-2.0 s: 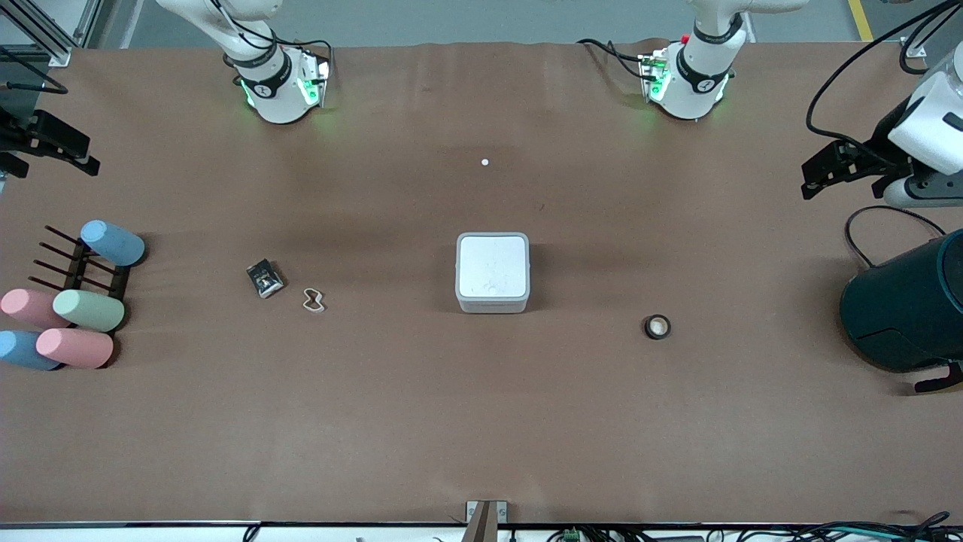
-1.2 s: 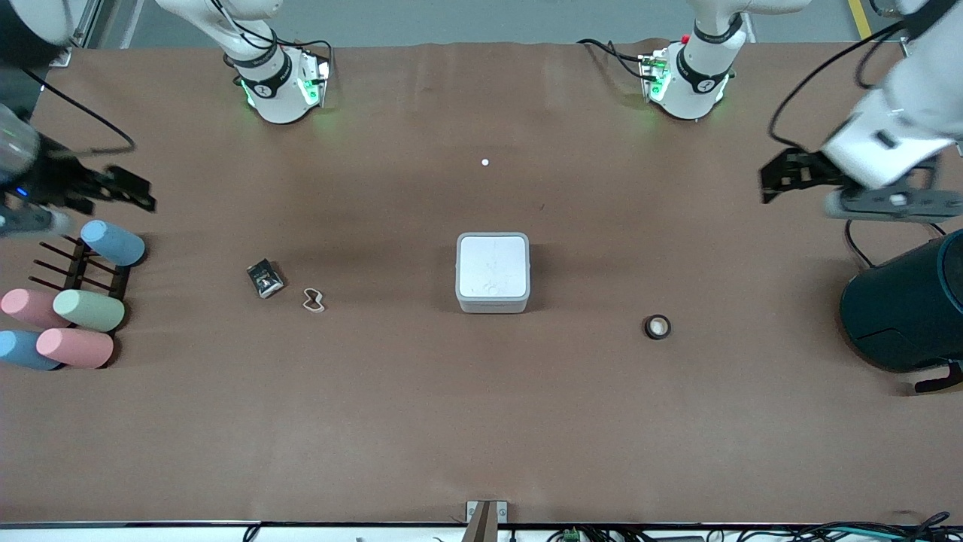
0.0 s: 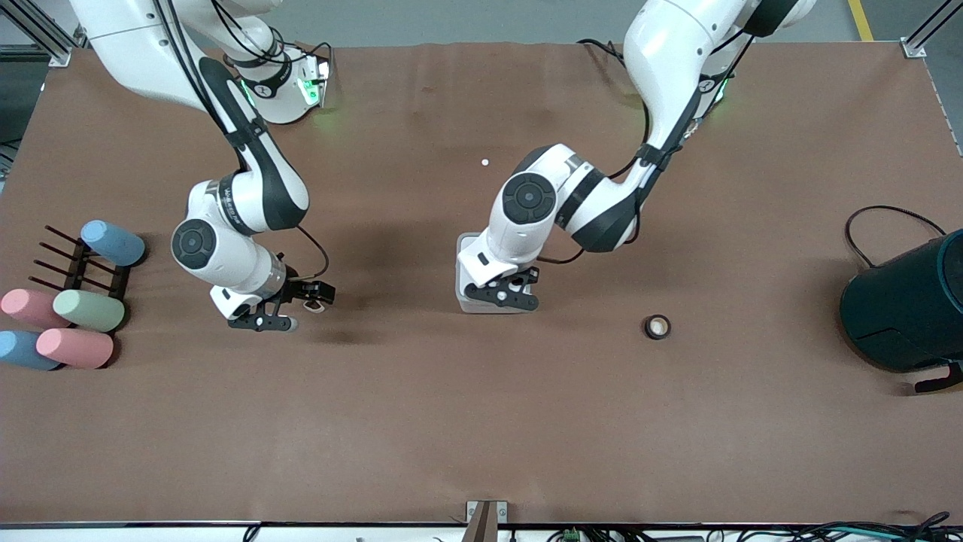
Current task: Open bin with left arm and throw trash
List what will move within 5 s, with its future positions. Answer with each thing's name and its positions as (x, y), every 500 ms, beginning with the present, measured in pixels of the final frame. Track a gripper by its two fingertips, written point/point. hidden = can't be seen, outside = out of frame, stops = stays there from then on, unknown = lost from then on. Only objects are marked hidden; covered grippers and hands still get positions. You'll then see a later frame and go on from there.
white curled strip: (313, 300) (313, 300) (313, 300) (313, 300) (328, 300) (383, 286) (455, 275) (468, 271) stops
robot's left gripper: (499, 283)/(499, 283) (488, 294)/(488, 294) (525, 283)/(527, 283) (636, 314)/(651, 318) (642, 317)/(681, 330) (643, 316)/(681, 330) (644, 321)/(673, 332) (637, 329)/(659, 338) (574, 314)/(598, 320) (511, 283)/(535, 286) (503, 280)/(534, 282)
robot's right gripper: (292, 299)/(330, 300) (295, 295)/(332, 297) (299, 298)/(334, 301) (308, 300)/(326, 301) (321, 299)/(323, 300) (384, 279)/(387, 281) (461, 268)/(463, 270) (473, 260)/(484, 267) (443, 252)/(474, 273) (370, 258)/(402, 279) (255, 273)/(292, 282)

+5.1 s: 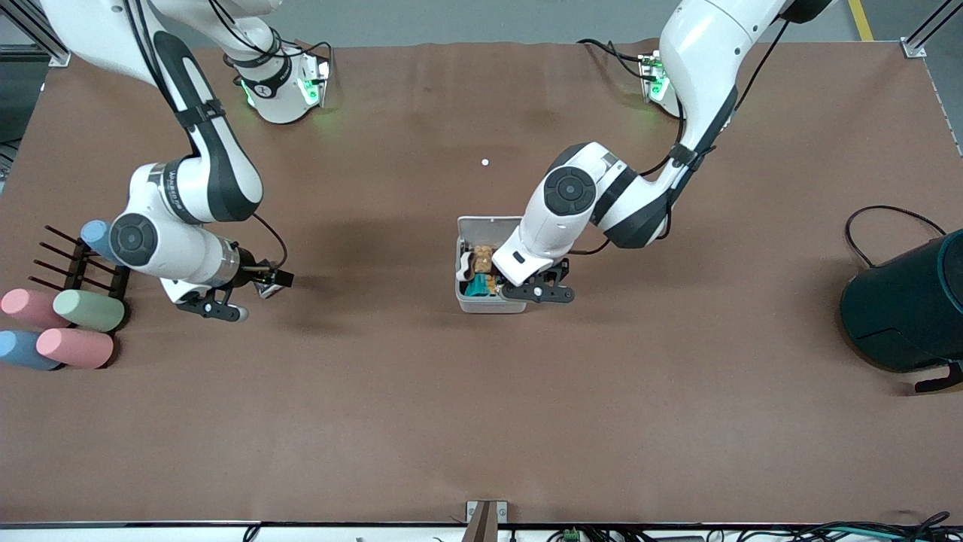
small black packet: (265, 279) (265, 279) (265, 279) (265, 279) (268, 284) (328, 293) (429, 277) (461, 274) (487, 271) stops
robot's left gripper: (502, 280)/(536, 282) (533, 294)/(578, 293) (659, 286)/(713, 282) (785, 210)/(850, 212) (809, 189)/(876, 191) stops
robot's right gripper: (252, 274)/(289, 282) (248, 280)/(285, 282) (244, 279)/(282, 280) (250, 275)/(282, 276) (264, 280)/(278, 283) (335, 282)/(347, 291) (438, 265)/(449, 276) (474, 255)/(487, 267) (480, 240)/(506, 260) (398, 281)/(418, 313) (201, 252)/(235, 279)

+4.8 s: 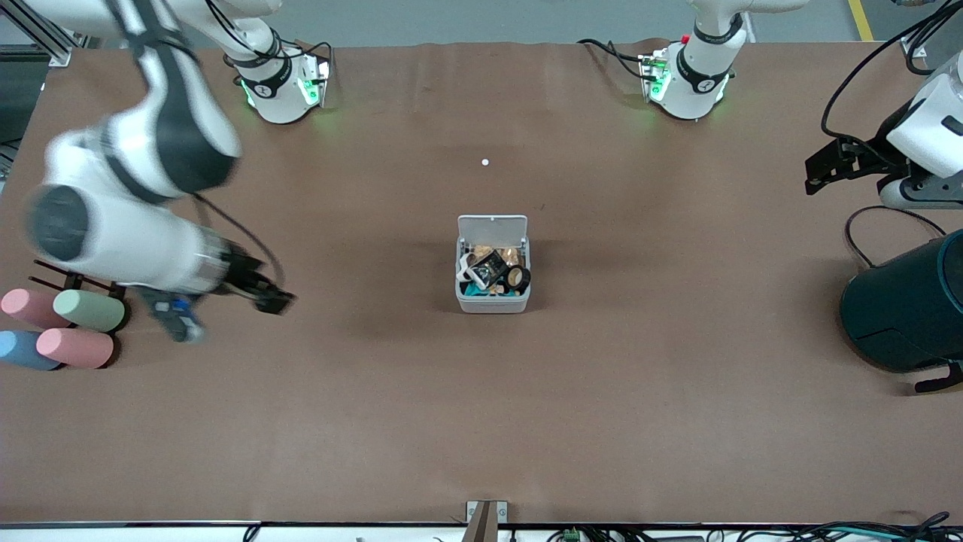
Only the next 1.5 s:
robot's right gripper: (268, 270)/(295, 301) (95, 205)/(146, 214) (67, 160)/(127, 163) (59, 159)/(122, 161)

